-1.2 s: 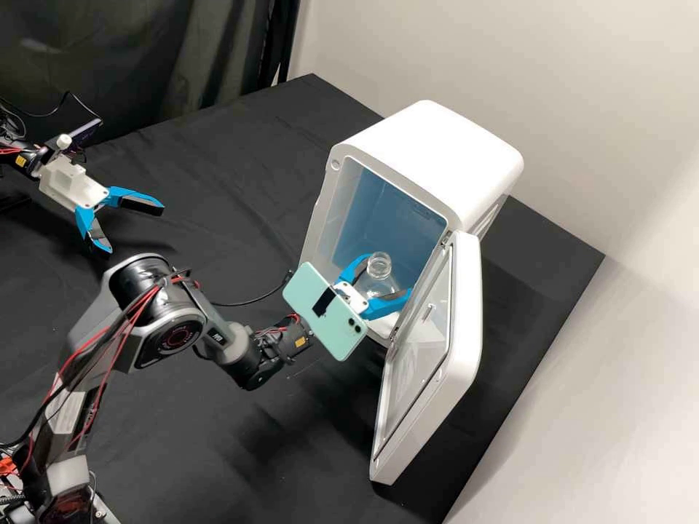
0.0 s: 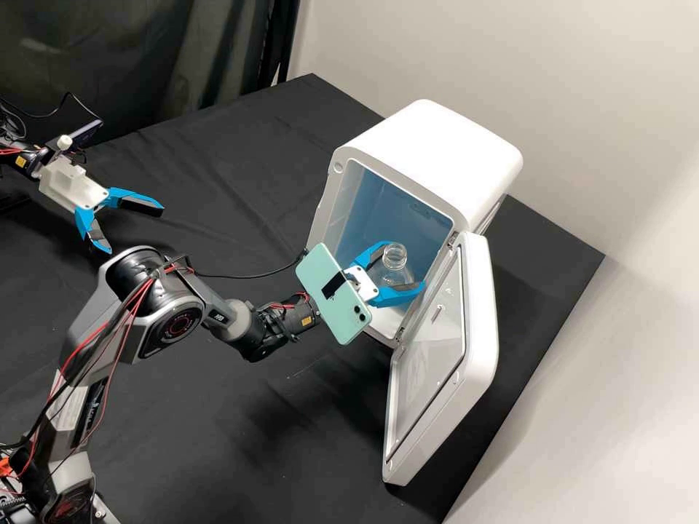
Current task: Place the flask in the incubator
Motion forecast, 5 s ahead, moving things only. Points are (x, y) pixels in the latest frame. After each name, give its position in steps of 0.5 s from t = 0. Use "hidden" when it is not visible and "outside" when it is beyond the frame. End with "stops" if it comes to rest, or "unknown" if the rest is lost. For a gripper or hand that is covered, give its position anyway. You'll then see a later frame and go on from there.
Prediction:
clear glass flask: (390, 275) (369, 266) (347, 255) (334, 248) (345, 250) (368, 262) (376, 259) (383, 255) (389, 250) (388, 252) (387, 257)
robot's right gripper: (396, 285) (335, 243) (339, 262) (356, 268) (382, 279) (401, 271) (396, 266) (392, 277) (386, 280) (385, 286) (385, 288)

